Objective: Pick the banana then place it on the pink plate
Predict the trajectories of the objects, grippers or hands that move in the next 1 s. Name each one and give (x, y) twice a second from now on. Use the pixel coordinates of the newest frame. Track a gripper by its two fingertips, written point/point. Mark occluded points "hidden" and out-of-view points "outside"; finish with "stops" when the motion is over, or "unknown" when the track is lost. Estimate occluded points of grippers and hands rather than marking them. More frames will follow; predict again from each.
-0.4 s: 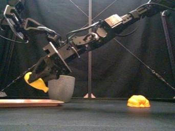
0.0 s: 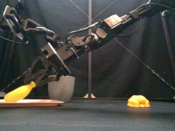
yellow banana: (19, 93) (15, 97) (15, 97)
right gripper: (25, 83)/(34, 86) (58, 60)/(62, 65) (93, 46)/(95, 51)

